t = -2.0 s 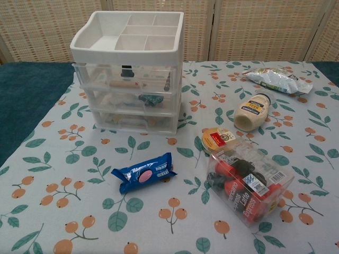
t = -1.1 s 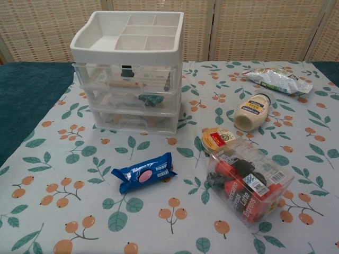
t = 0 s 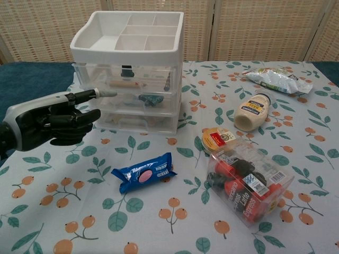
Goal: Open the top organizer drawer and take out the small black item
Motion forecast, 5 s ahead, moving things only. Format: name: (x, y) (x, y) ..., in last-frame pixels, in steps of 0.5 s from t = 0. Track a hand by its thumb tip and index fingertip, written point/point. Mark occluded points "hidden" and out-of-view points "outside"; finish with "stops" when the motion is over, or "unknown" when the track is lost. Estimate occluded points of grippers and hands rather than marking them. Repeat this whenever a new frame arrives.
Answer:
robot hand: (99, 112)/(116, 94) (115, 105)/(130, 94) (119, 96)/(134, 86) (125, 93)/(140, 84) (132, 91)/(146, 85) (130, 89)/(145, 86) (123, 93)/(140, 93) (111, 94)/(130, 91) (93, 87)/(113, 69) (92, 80)/(113, 60) (103, 86)/(122, 68)

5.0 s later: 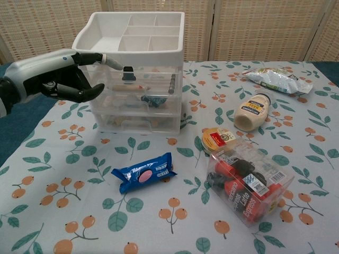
clear plastic organizer drawer: (130, 75) (129, 77) (127, 84) (124, 92) (122, 99) (121, 102) stops
small black coffee capsule: (128, 74) (128, 76) (125, 83) (122, 91) (120, 97) (119, 100) stops
robot hand: (103, 86)/(122, 68) (108, 92)/(126, 80) (102, 96)/(122, 89) (95, 105)/(117, 99) (90, 114)/(113, 107) (85, 115)/(115, 97) (85, 94)/(110, 72) (95, 78)/(112, 56) (109, 85)/(124, 61) (114, 98)/(128, 76) (115, 102)/(127, 83)

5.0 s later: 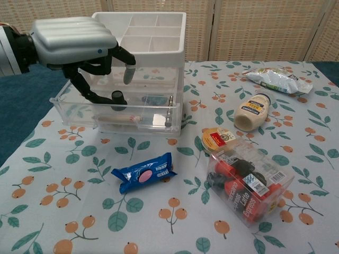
small black coffee capsule: (119, 101) (119, 101) (119, 100) (117, 100) (114, 97) (97, 86) (65, 98) (60, 163) (74, 188) (81, 186) (83, 185)
robot hand: (115, 102)/(127, 83) (116, 101)/(126, 88) (116, 100)/(123, 92) (115, 101)/(120, 93) (111, 97)/(116, 88) (94, 86)/(99, 76) (59, 98)/(67, 87) (56, 167)/(65, 152) (70, 192)/(77, 178) (66, 185)/(81, 167) (28, 142)/(43, 127)

